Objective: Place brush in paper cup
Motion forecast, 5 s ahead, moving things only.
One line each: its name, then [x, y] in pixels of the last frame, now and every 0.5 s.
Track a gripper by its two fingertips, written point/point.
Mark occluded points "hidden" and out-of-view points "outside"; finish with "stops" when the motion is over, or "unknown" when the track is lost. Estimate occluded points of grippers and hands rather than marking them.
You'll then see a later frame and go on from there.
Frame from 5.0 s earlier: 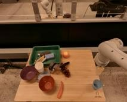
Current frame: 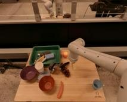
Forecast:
robot's right gripper: [74, 70]/[67, 59] [73, 70]/[65, 60] [71, 70]/[64, 60] [69, 70]/[61, 60] [66, 69]/[60, 60] [64, 67]/[59, 61] [63, 68]/[58, 61] [63, 68]/[58, 62] [63, 69]/[57, 63] [62, 69]/[57, 65] [60, 67]/[60, 66]

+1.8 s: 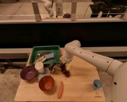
black-handled brush: [60, 65] [60, 65] [60, 65] [60, 65] [60, 65] [59, 65] [58, 65] [57, 62] [49, 61] [41, 63] [38, 65]
robot's right gripper: [67, 69]/[60, 59] [64, 67]/[60, 61] [63, 68]/[59, 61] [63, 68]/[58, 62] [63, 69]/[58, 62] [63, 69]/[57, 63] [60, 68]/[59, 66] [60, 65]/[60, 64] [58, 62]/[57, 61] [47, 62]/[46, 62] [44, 63]/[42, 62]

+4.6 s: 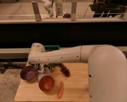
black-handled brush: [39, 63] [37, 65] [36, 67] [34, 68] [34, 67] [33, 67] [32, 68] [31, 70] stops
robot's right gripper: [47, 63]/[46, 62] [43, 63]/[42, 62] [41, 65]/[40, 64] [40, 67]/[39, 67] [40, 66]/[38, 66] [41, 66]/[36, 65] [45, 68]/[32, 64] [44, 67]/[31, 64] [45, 67]/[32, 63] [49, 68]/[36, 63] [50, 68]/[37, 63]

